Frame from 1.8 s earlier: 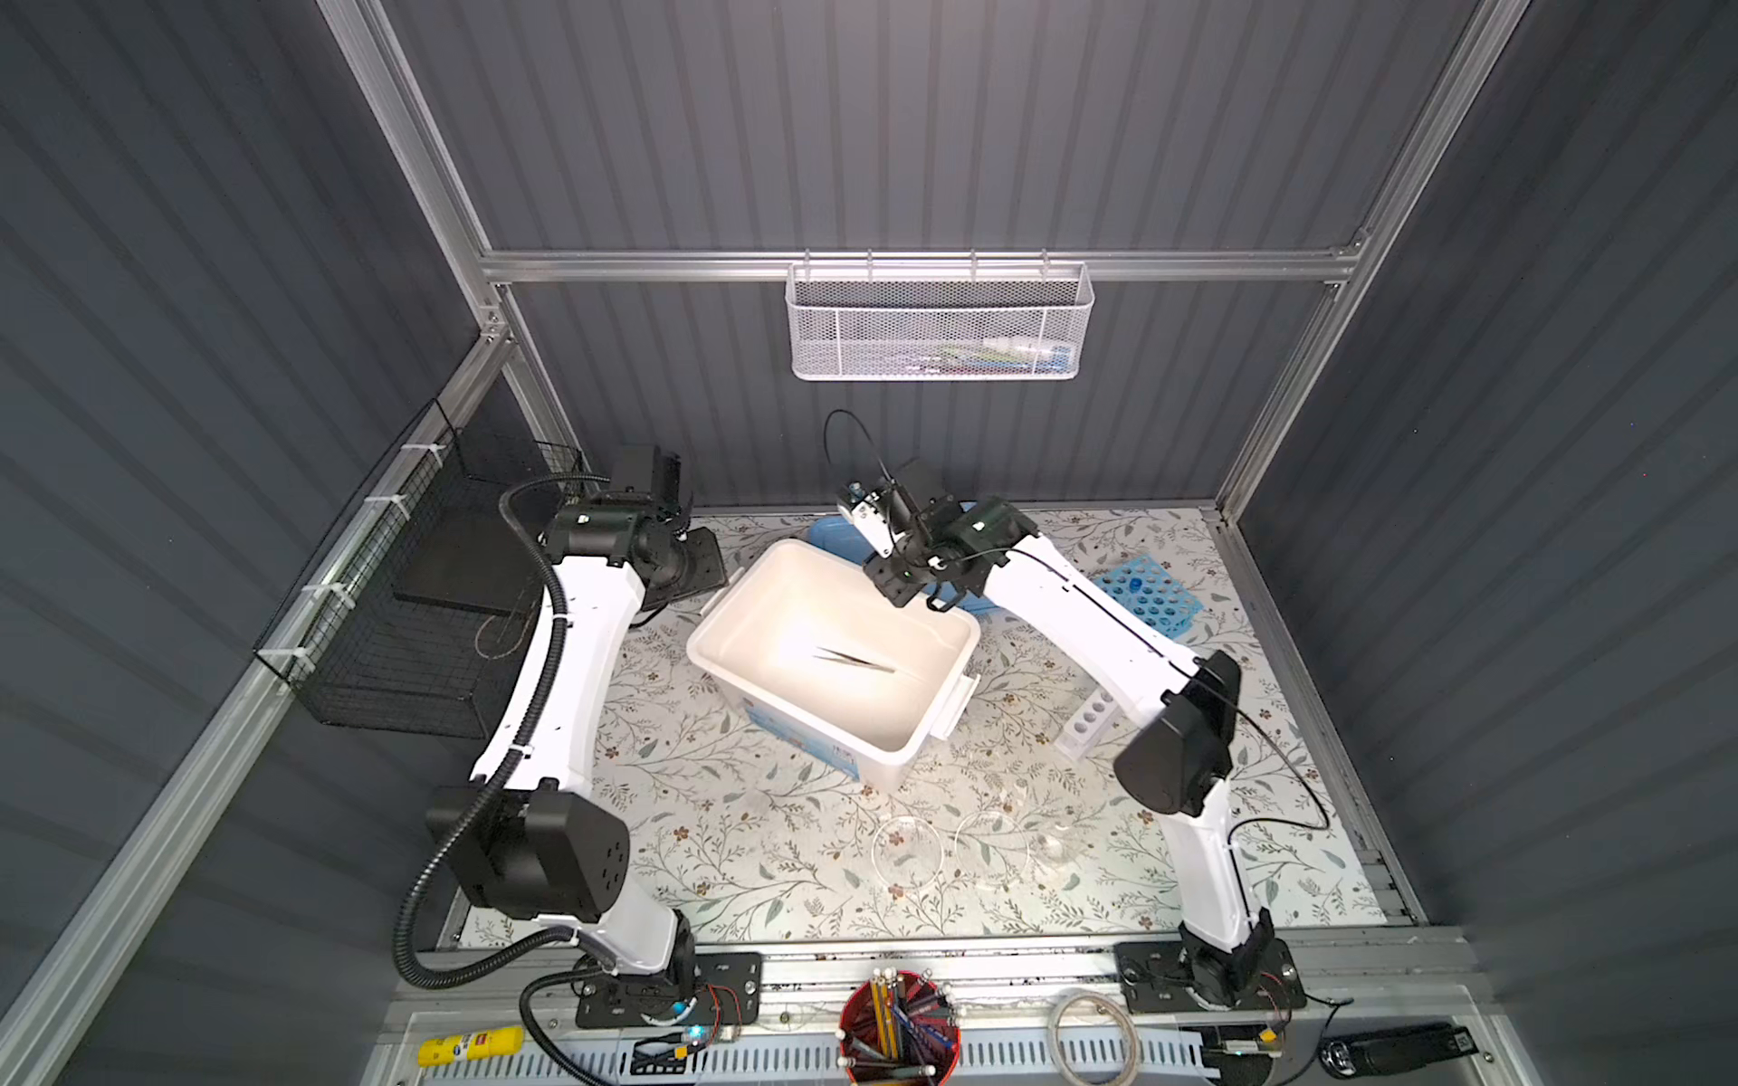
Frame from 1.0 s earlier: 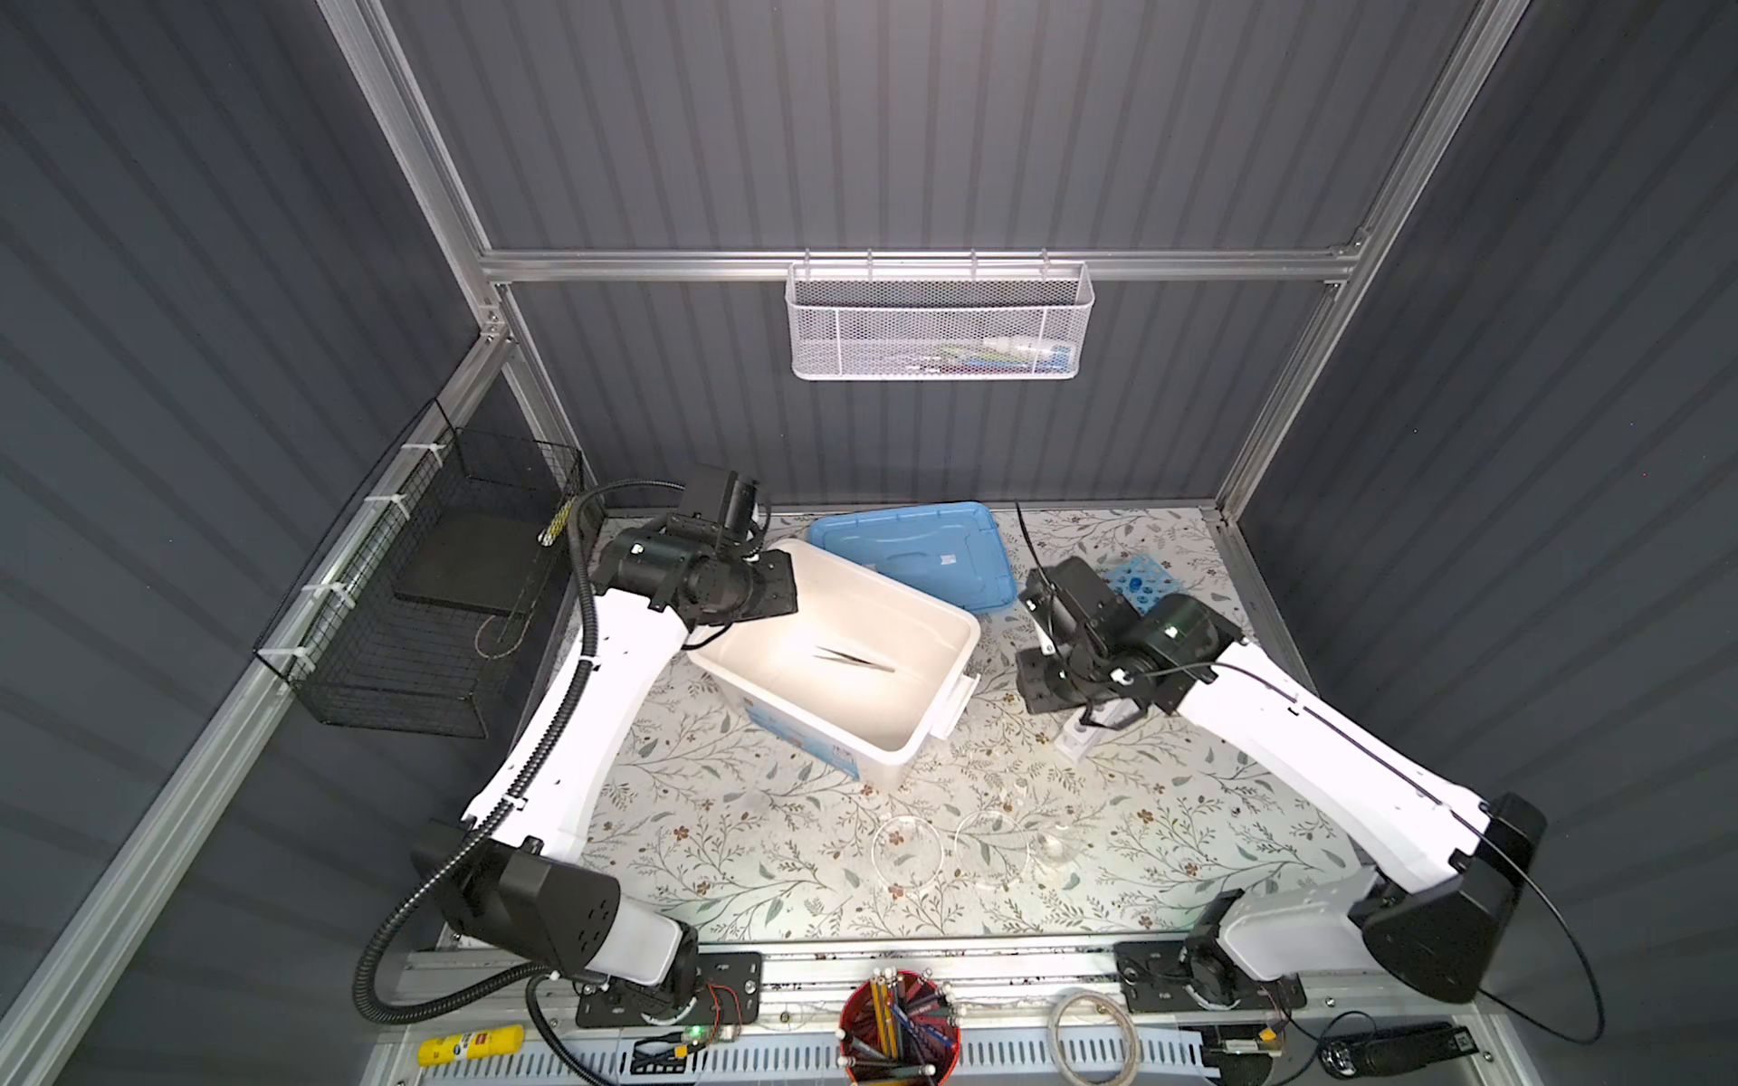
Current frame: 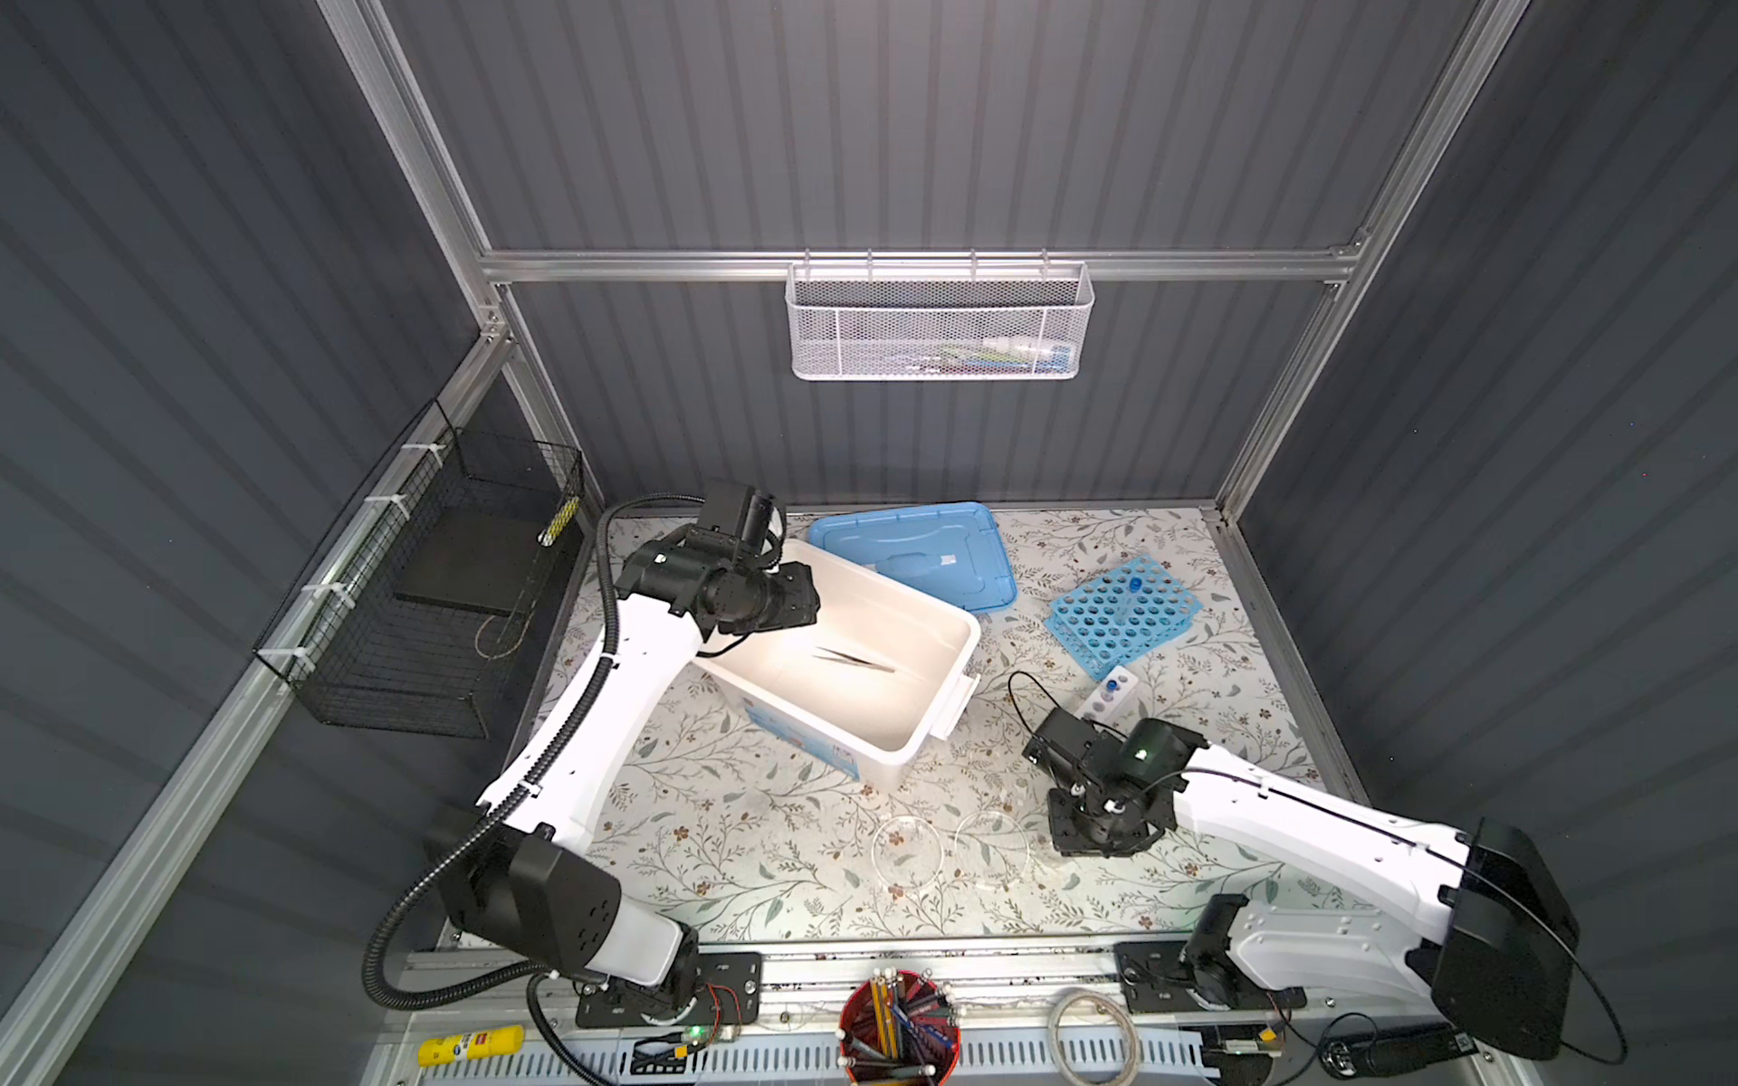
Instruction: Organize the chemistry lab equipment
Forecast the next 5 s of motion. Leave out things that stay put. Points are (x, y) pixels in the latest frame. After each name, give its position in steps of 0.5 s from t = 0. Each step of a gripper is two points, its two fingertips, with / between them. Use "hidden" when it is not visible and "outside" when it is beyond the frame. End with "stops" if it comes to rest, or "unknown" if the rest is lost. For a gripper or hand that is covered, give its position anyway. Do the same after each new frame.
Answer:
small clear dish: (1051, 844) (1051, 844) (1051, 844) (1051, 844) (1051, 844) (1034, 769) (1005, 643) (917, 573) (879, 598) (867, 647) (872, 690)
robot's left gripper: (778, 611)/(819, 604) (777, 616)/(819, 610) (776, 615)/(818, 609) (776, 615)/(817, 609) (773, 614)/(816, 608) (773, 616)/(815, 611) (771, 579)/(813, 571) (766, 551)/(805, 538) (743, 559)/(780, 545) stops
robot's right gripper: (1064, 840)/(1092, 840) (1055, 836)/(1079, 836) (1062, 822)/(1086, 821) (1071, 838)/(1092, 837) (1069, 842)/(1077, 842) (1067, 809)/(1069, 809) (1026, 635)/(1029, 635) (920, 554)/(922, 553) (883, 596)/(885, 596) (873, 650)/(875, 649) (883, 684)/(885, 684)

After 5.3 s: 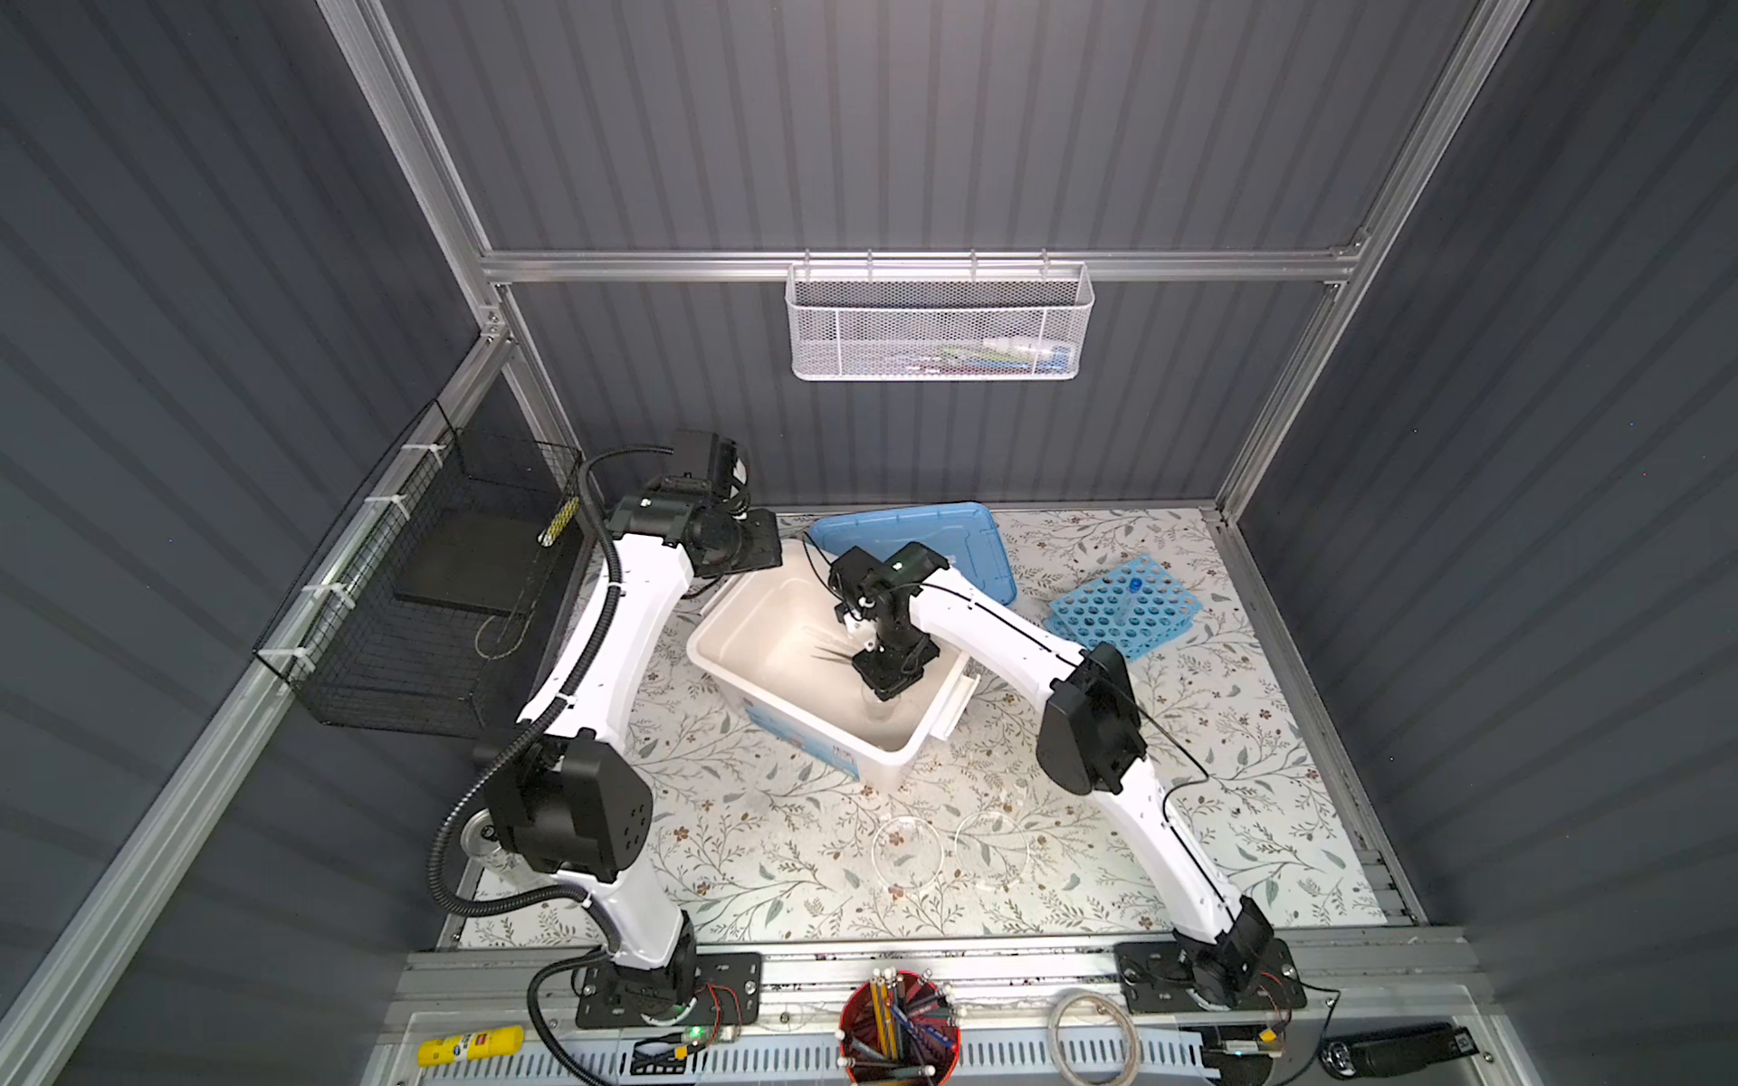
robot's left gripper: (739, 555)/(779, 548) (738, 550)/(779, 543) (739, 548)/(779, 542) (740, 548)/(780, 542) (741, 549)/(781, 543) (744, 563)/(784, 557) (762, 579)/(803, 574) (787, 592)/(830, 591) (821, 630)/(865, 634) (819, 642)/(863, 646) (813, 650)/(859, 653)
robot's right gripper: (889, 696)/(890, 694) (899, 706)/(901, 705) (902, 715)/(903, 714) (899, 721)/(905, 715) (889, 709)/(908, 694) (883, 687)/(909, 669) (885, 651)/(917, 631) (958, 645)/(1000, 633) (1024, 793)/(1065, 789) (1014, 838)/(1044, 835) (1013, 847)/(1038, 846)

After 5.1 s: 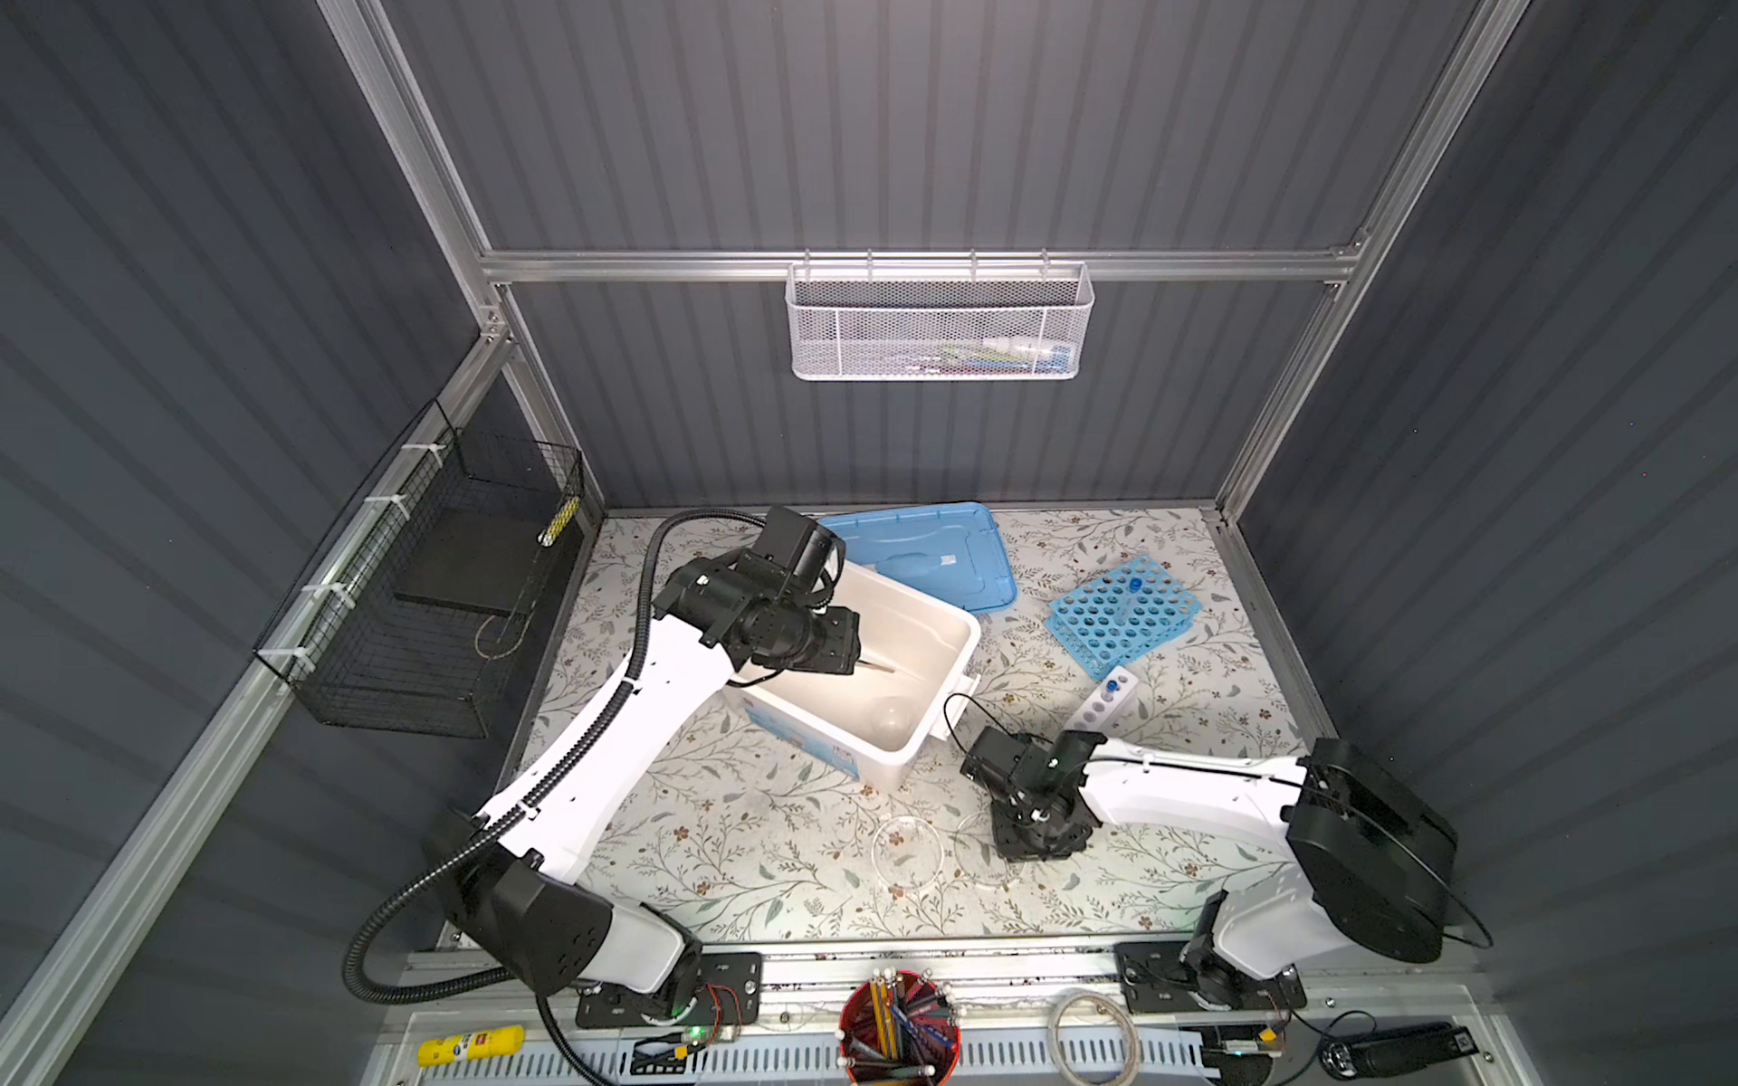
clear petri dish: (991, 831) (991, 831) (993, 823) (1001, 776) (986, 697) (936, 642) (919, 627) (914, 627) stops
robot's left gripper: (813, 650)/(858, 653) (812, 652)/(857, 655) (811, 652)/(856, 655) (816, 636)/(861, 638) (827, 608)/(872, 611) (836, 615)/(875, 618) (853, 620)/(887, 621) (862, 623)/(886, 624) (868, 626)/(881, 626) stops
robot's right gripper: (1013, 847)/(1035, 845) (1024, 846)/(1027, 846) (1032, 844)/(1034, 844) (1049, 789)/(1051, 789) (1034, 697)/(1036, 697) (979, 643)/(981, 642) (961, 622)/(963, 622) (952, 620)/(954, 620) (952, 621)/(954, 621) (948, 623)/(950, 623) (936, 622)/(954, 621)

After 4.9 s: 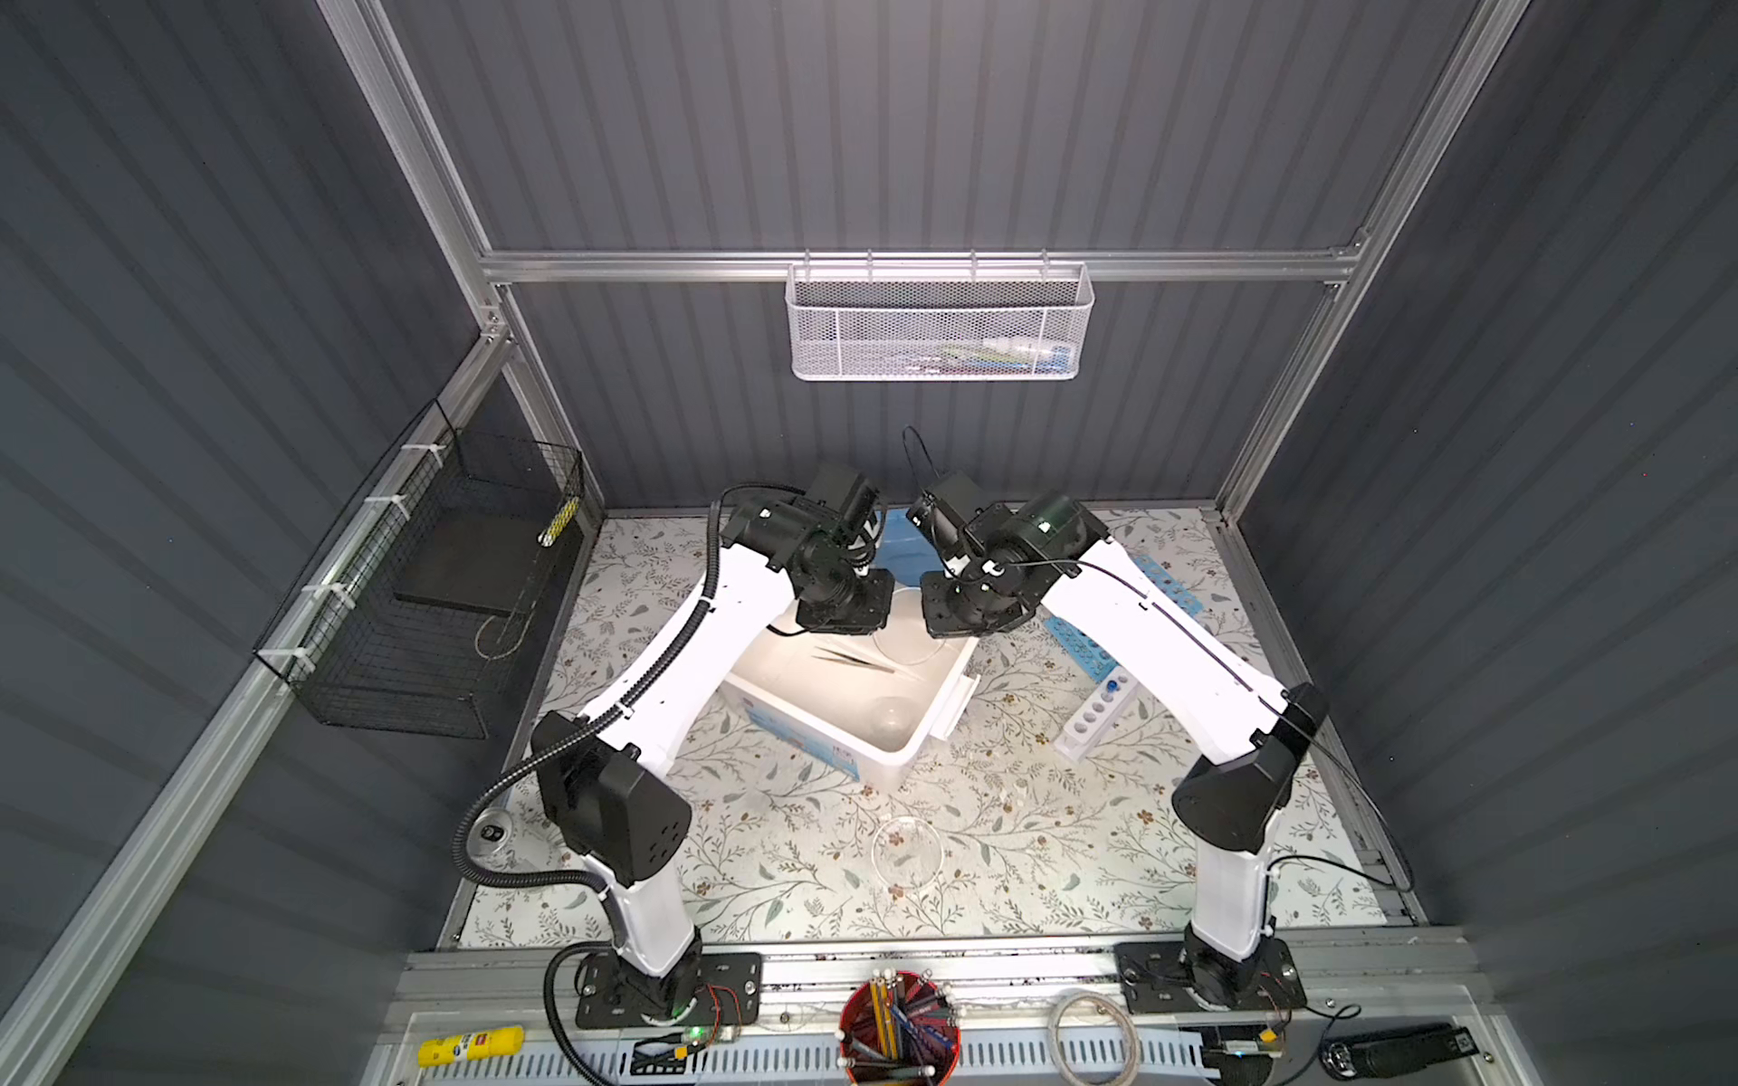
clear petri dish: (902, 627) (902, 627) (839, 614) (828, 651) (824, 668) (824, 678) stops
robot's left gripper: (876, 627)/(877, 627) (872, 630)/(873, 630) (803, 622)/(804, 622) (789, 642)/(790, 642) (792, 651)/(793, 651) (790, 669)/(792, 670) (794, 675)/(796, 675) (799, 676)/(800, 676) stops
robot's right gripper: (943, 623)/(951, 623) (926, 617)/(964, 616) (971, 580)/(1025, 588) (1004, 562)/(1065, 576) (1010, 540)/(1073, 558) (1021, 531)/(1082, 549) stops

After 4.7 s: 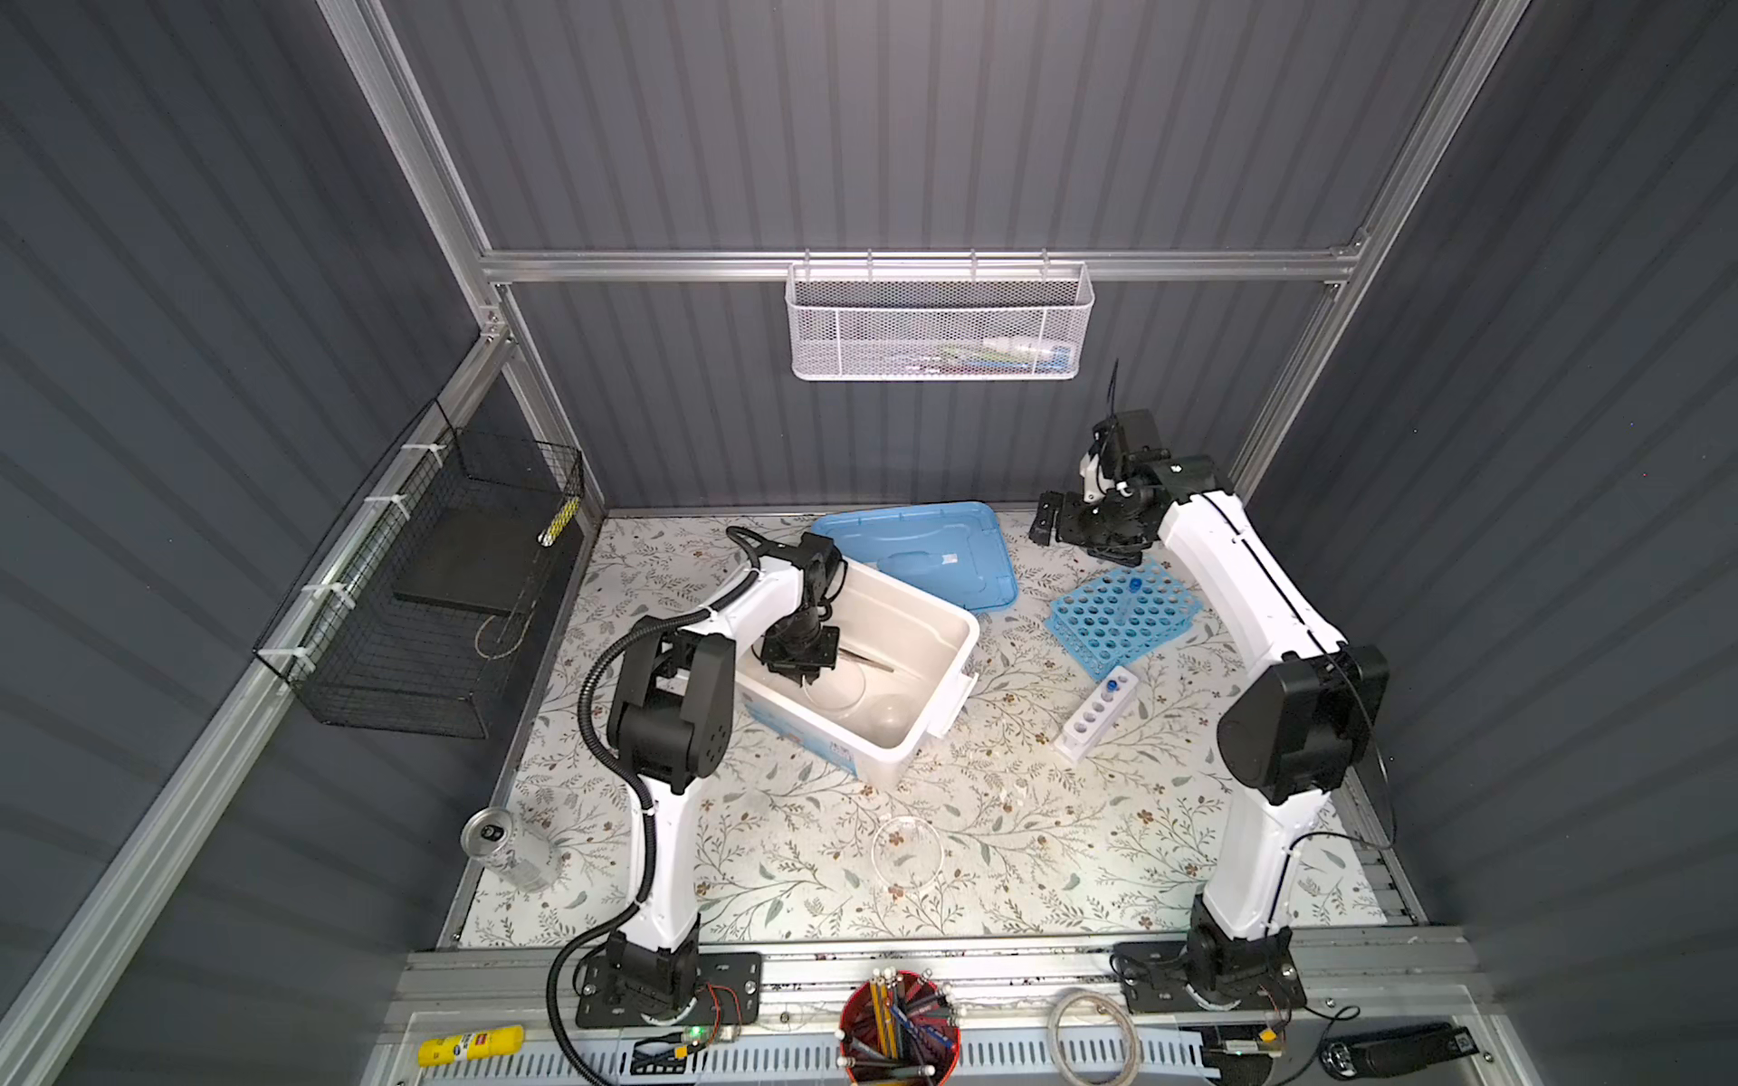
robot's left gripper: (800, 681)/(809, 681) (788, 670)/(815, 671) (786, 671)/(816, 671) (787, 668)/(841, 669) (782, 675)/(844, 677) (771, 671)/(830, 673) (778, 671)/(829, 674) (775, 662)/(834, 666) (775, 640)/(834, 642) (767, 613)/(829, 610) (778, 588)/(842, 585)
robot's right gripper: (1031, 535)/(1092, 551) (1027, 542)/(1088, 557) (1027, 553)/(1088, 567) (1024, 557)/(1085, 571) (1021, 553)/(1081, 565) (1023, 548)/(1081, 559) (1032, 542)/(1090, 553) (1028, 541)/(1085, 553) (1026, 542)/(1082, 554) (1022, 588)/(1081, 598) (990, 735)/(1050, 733)

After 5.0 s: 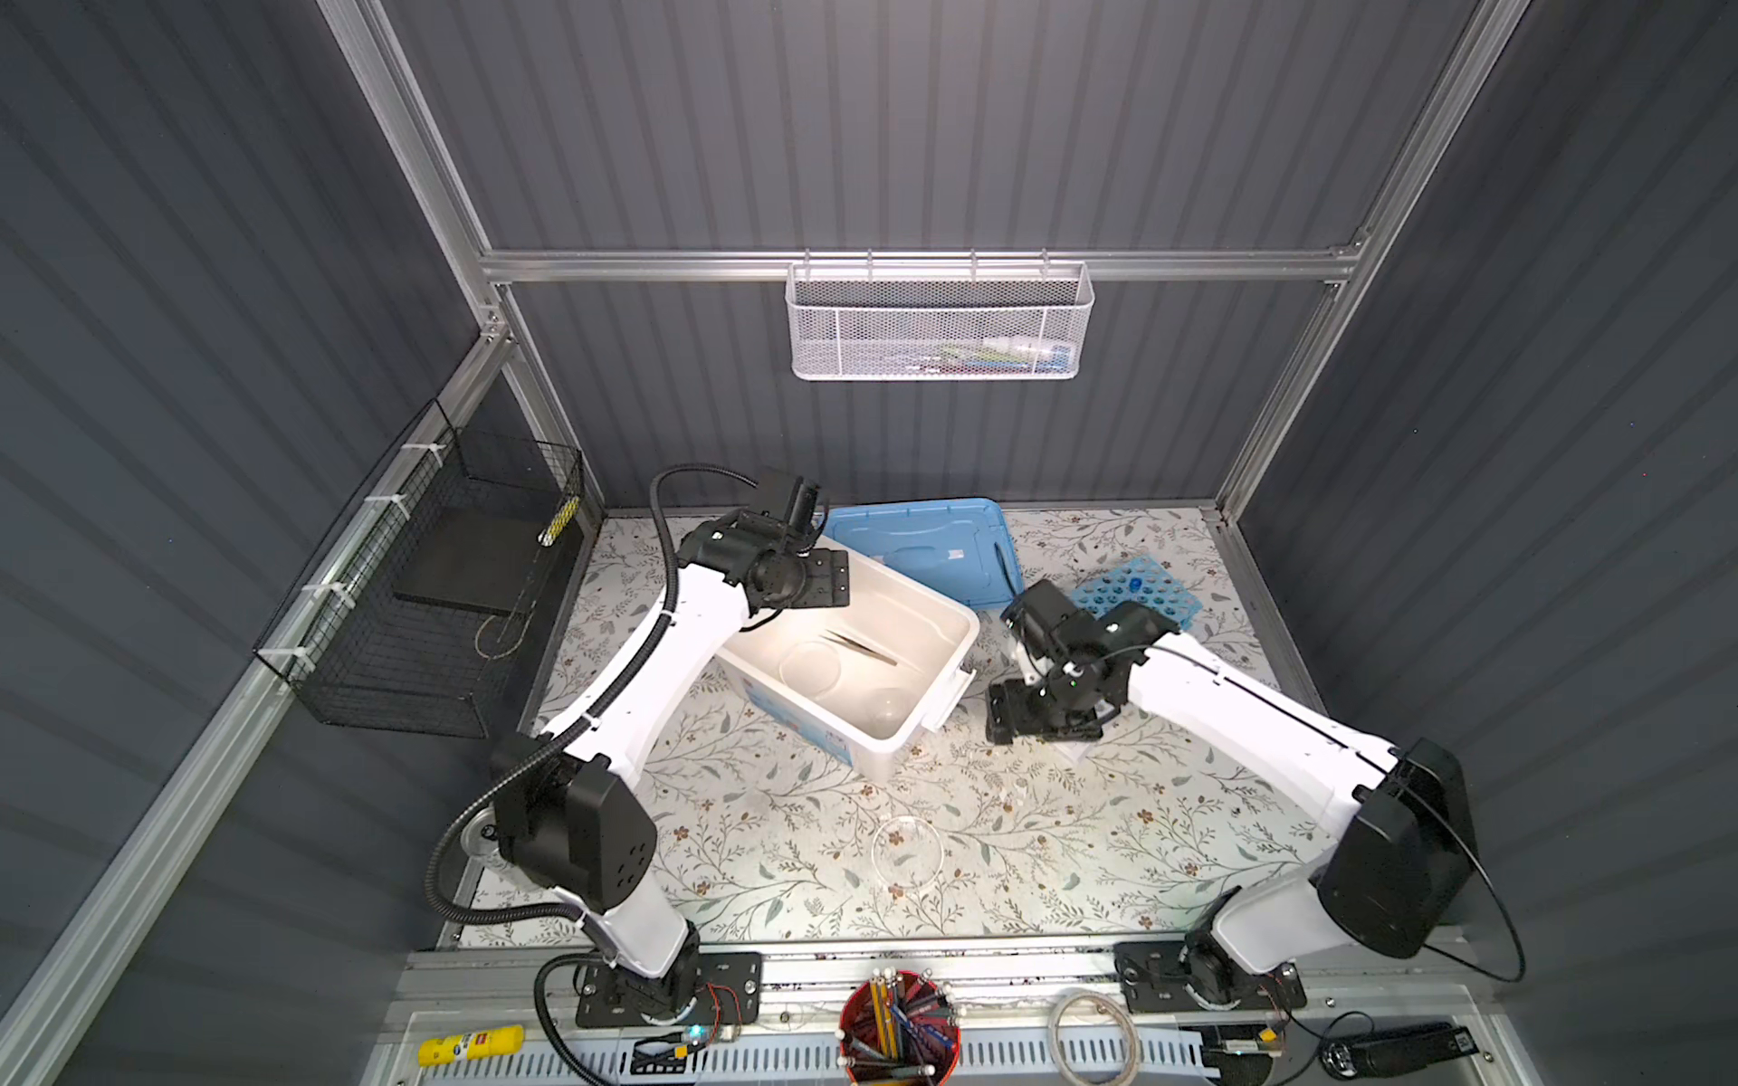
clear petri dish: (907, 847) (907, 847) (907, 847) (907, 847) (910, 850) (921, 847) (948, 836) (955, 738) (922, 629) (882, 605) (866, 619)
robot's left gripper: (778, 588)/(842, 585) (773, 592)/(837, 588) (752, 602)/(819, 597) (742, 604)/(811, 599) (739, 603)/(808, 598) (738, 598)/(807, 592) (738, 594)/(808, 588) (703, 559)/(767, 546) (703, 536)/(756, 520) (717, 547)/(767, 531) (740, 577)/(787, 561)
robot's right gripper: (990, 735)/(1050, 734) (967, 816)/(1009, 805) (941, 839)/(981, 825) (933, 854)/(967, 839) (935, 857)/(963, 843) (952, 847)/(963, 842) (983, 835)/(985, 834) (1000, 732)/(1002, 731) (952, 615)/(954, 615) (903, 601)/(904, 600) (894, 615)/(895, 614)

